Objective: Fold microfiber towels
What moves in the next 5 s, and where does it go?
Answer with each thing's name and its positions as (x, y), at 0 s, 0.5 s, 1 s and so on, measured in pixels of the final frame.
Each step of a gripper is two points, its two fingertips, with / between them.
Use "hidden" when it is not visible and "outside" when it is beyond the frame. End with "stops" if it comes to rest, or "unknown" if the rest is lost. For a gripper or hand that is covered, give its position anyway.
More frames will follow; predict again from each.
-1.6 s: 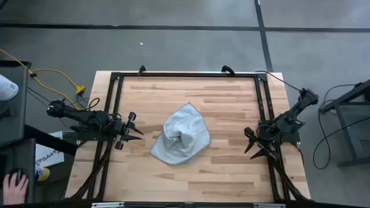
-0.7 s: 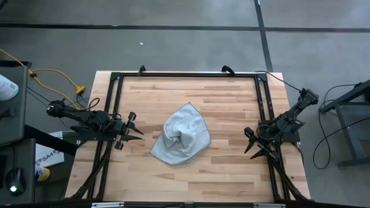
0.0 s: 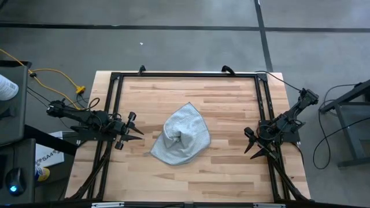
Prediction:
robot's left gripper: (144, 136)/(142, 140) (144, 136)/(142, 140) (144, 135)/(143, 139) (145, 133)/(144, 137) (148, 128)/(148, 131) (162, 134)/(162, 138) (166, 142)/(166, 146) (163, 144)/(164, 148) stops
robot's right gripper: (250, 158)/(245, 153) (250, 158)/(245, 153) (251, 158)/(245, 153) (249, 153)/(244, 147) (234, 127)/(233, 122) (223, 122)/(223, 117) (201, 117)/(201, 112) (191, 108)/(192, 103) (189, 104)/(190, 100) (191, 101)/(193, 97) (191, 104)/(192, 100)

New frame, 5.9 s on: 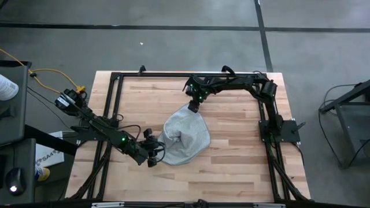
robot's left gripper: (164, 146)/(165, 149) (164, 146)/(165, 150) (164, 146)/(165, 150) (164, 147)/(165, 150) (164, 147)/(164, 151) (164, 148)/(164, 152) (164, 147)/(165, 151) (167, 146)/(168, 150) (168, 143)/(168, 146) (167, 145)/(167, 145) (164, 136)/(164, 136)
robot's right gripper: (190, 107)/(192, 103) (191, 110)/(192, 106) (190, 115)/(191, 111) (191, 111)/(191, 110) (190, 108)/(190, 108) (193, 104)/(193, 104) (192, 105)/(192, 105) (192, 106)/(192, 106) (192, 106)/(192, 106) (191, 106)/(191, 106) (191, 100)/(191, 100)

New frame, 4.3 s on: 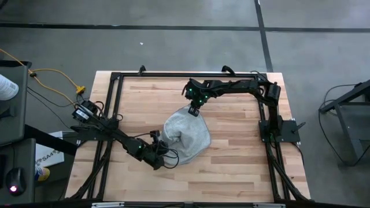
light blue microfiber towel: (183, 136) (183, 136) (183, 133) (184, 130) (185, 128) (186, 123) (188, 112) (188, 107) (188, 105) (187, 111) (187, 128)
robot's left gripper: (167, 145)/(167, 145) (167, 142)/(167, 142) (160, 128)/(160, 128) (155, 113)/(155, 113) (154, 106)/(154, 106) (151, 99)/(151, 99) (152, 89)/(152, 89) (155, 80)/(155, 80) (155, 88)/(155, 88) (157, 100)/(157, 100) (156, 127)/(156, 127)
robot's right gripper: (192, 106)/(192, 106) (190, 104)/(190, 104) (194, 98)/(194, 98) (207, 99)/(207, 99) (219, 99)/(219, 99) (224, 94)/(224, 94) (227, 85)/(227, 85) (231, 77)/(231, 77) (228, 82)/(229, 82) (224, 92)/(224, 92) (223, 123)/(223, 123)

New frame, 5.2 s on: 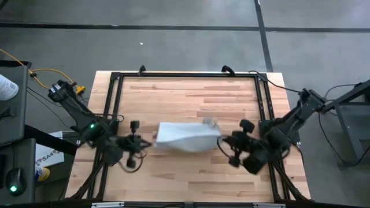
light blue microfiber towel: (188, 136) (185, 170) (183, 147) (180, 144) (179, 143) stops
robot's left gripper: (153, 145)/(153, 145) (145, 158)/(145, 158) (150, 117)/(150, 117) (155, 113)/(155, 113) (152, 104)/(152, 104) (150, 100)/(150, 100) (150, 101)/(150, 101) stops
robot's right gripper: (224, 139)/(224, 139) (230, 149)/(230, 149) (226, 118)/(226, 118) (221, 116)/(221, 116) (212, 126)/(212, 126) (209, 128)/(209, 128) (203, 127)/(203, 127) (198, 124)/(199, 122) (196, 127)/(199, 122) stops

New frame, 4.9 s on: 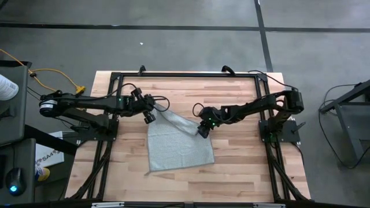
light blue microfiber towel: (179, 142) (179, 142) (179, 142) (179, 142) (179, 142) (179, 140) (179, 138) (181, 135) (183, 132) stops
robot's left gripper: (152, 102)/(152, 103) (152, 103)/(152, 103) (152, 103)/(152, 103) (152, 103)/(152, 103) (152, 103)/(152, 103) (152, 103)/(152, 103) (152, 103)/(152, 103) (158, 104)/(158, 104) (161, 96)/(161, 96) (161, 95)/(161, 96) (159, 91)/(161, 95)
robot's right gripper: (198, 127)/(200, 123) (197, 126)/(198, 125) (196, 125)/(196, 125) (195, 125)/(196, 124) (194, 125)/(195, 124) (195, 121)/(195, 121) (198, 105)/(198, 105) (206, 99)/(206, 99) (215, 97)/(215, 97) (213, 96)/(214, 96) (211, 97)/(213, 95)

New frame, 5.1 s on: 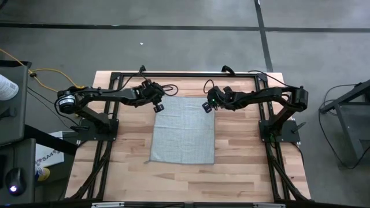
robot's left gripper: (159, 91)/(161, 95) (162, 105)/(163, 109) (159, 117)/(159, 121) (158, 123)/(157, 127) (156, 124)/(156, 128) (156, 124)/(156, 128) (156, 124)/(156, 128) (156, 124)/(156, 128) (158, 126)/(158, 129) stops
robot's right gripper: (209, 99)/(212, 97) (202, 116)/(204, 113) (207, 127)/(208, 124) (212, 130)/(212, 127) stops

